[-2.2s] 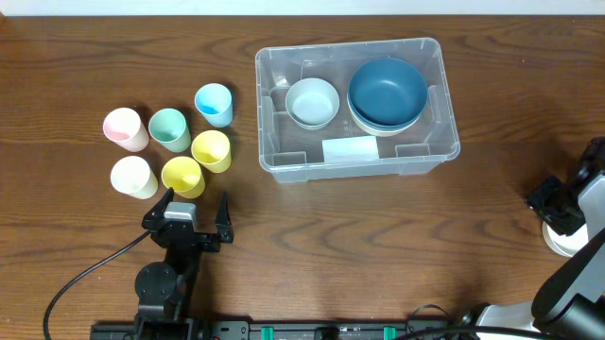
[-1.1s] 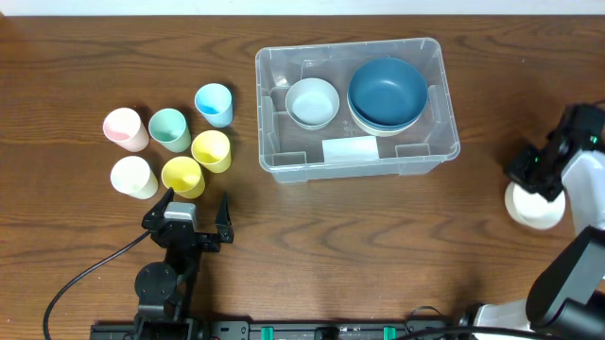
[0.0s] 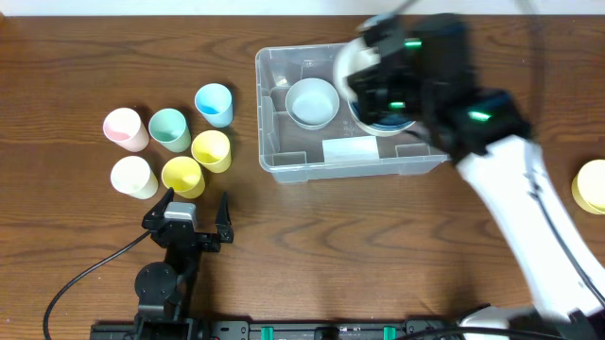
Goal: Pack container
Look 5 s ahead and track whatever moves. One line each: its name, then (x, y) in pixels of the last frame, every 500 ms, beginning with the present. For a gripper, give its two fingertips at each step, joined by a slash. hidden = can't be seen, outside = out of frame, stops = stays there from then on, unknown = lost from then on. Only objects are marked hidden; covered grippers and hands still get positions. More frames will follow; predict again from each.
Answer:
small white bowl: (369, 72) (300, 107) hidden (311, 100) stops
small yellow bowl: (597, 187) (597, 187) (597, 187) (597, 187) (597, 187) (597, 187) (597, 187) (597, 187) (597, 189) (586, 201) (553, 188)
robot's right gripper: (340, 83)/(340, 83) (281, 124)/(281, 124) (287, 112)/(287, 112) (286, 112)/(310, 98) (294, 106)/(316, 92) (495, 96)/(528, 103) (594, 140)/outside (592, 163)/outside (579, 173)/(601, 192) (561, 188)/(570, 196) (535, 175)/(536, 177)

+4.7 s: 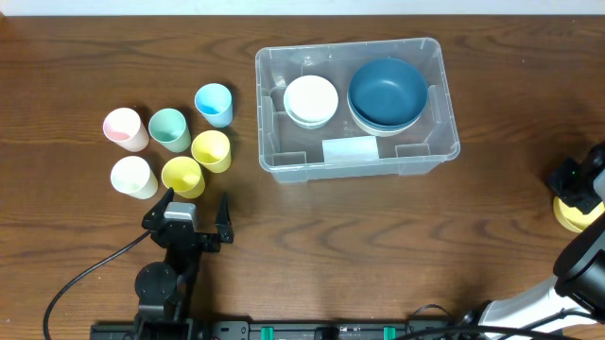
small yellow bowl: (580, 207) (534, 176) (572, 100) (431, 94) (318, 90) (316, 92) (314, 94) stops
robot's right gripper: (558, 189)/(561, 192) (513, 158)/(513, 159) (542, 77)/(542, 77) (362, 72)/(362, 72) (291, 105)/(291, 105) (285, 105)/(286, 105) (280, 108)/(299, 98) (282, 109)/(297, 100) (286, 106)/(296, 101) (289, 115)/(296, 111) (292, 112)/(300, 108)

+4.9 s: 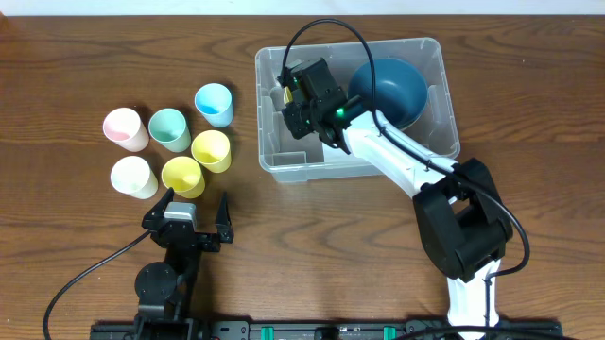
robot's left gripper: (174, 189)/(224, 194) (174, 189)/(224, 194) (174, 189)/(224, 194) (174, 189)/(224, 194) (174, 189)/(224, 194) (174, 189)/(224, 194) (174, 189)/(224, 194) (178, 202)/(225, 202) (147, 167)/(205, 160) (177, 154)/(223, 151) (211, 157)/(241, 159)
robot's right gripper: (291, 113)/(297, 109) (293, 103)/(301, 99) (297, 105)/(300, 104) (290, 115)/(313, 101) (316, 80)/(358, 60) (517, 63)/(574, 87) (569, 122)/(603, 167) (561, 157)/(587, 204) stops

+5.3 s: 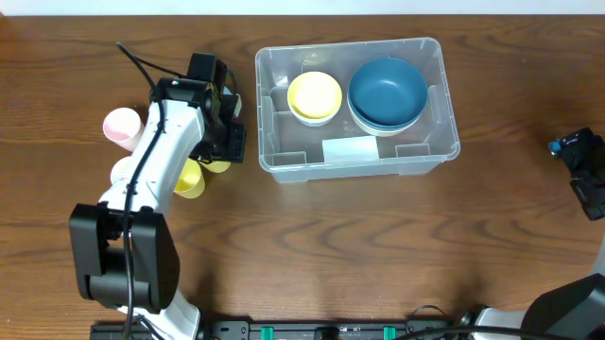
yellow cup: (212, 151) (211, 152) (211, 153) hidden (312, 83) hidden hidden hidden hidden hidden (353, 139)
robot's left gripper: (217, 154)/(240, 156) (221, 152)/(237, 154) (227, 151)/(228, 151) (218, 142)/(219, 142) (249, 99)/(250, 99) (351, 118)/(352, 119) (350, 139)/(350, 140) (352, 143)/(353, 143) (349, 139)/(357, 146) (339, 124)/(355, 137) (245, 132)/(275, 140)

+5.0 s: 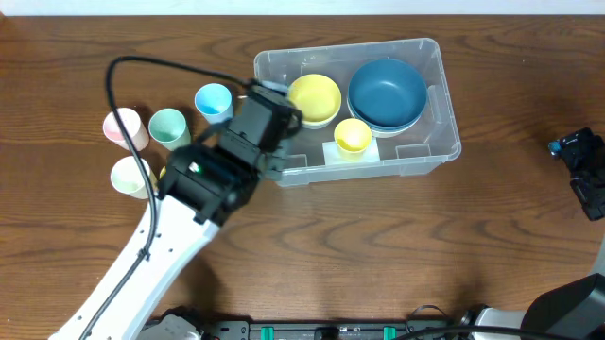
yellow cup: (181, 180) (181, 180) (181, 180) (181, 180) (183, 183) (203, 173) (249, 139) (296, 105) (337, 94) hidden hidden
robot's left gripper: (245, 132)/(275, 140) (221, 143)/(259, 145) (201, 154)/(237, 149) (182, 173)/(214, 160) (193, 182)/(211, 174) (214, 184)/(215, 184) (251, 130)/(252, 130) (314, 101)/(315, 101) (347, 108)/(348, 108) (362, 139)/(362, 140) (356, 139)/(364, 145)

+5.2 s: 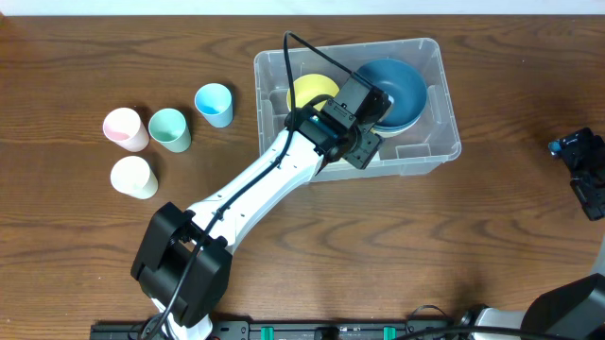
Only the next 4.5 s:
robot's left gripper: (351, 132)/(373, 148) (309, 104)/(336, 116) (172, 104)/(204, 99) (174, 128)/(202, 123) (173, 130)/(198, 128) (181, 129)/(182, 129) (184, 136)/(185, 136) (193, 103)/(194, 103) (295, 102)/(297, 102) (362, 124)/(363, 124)

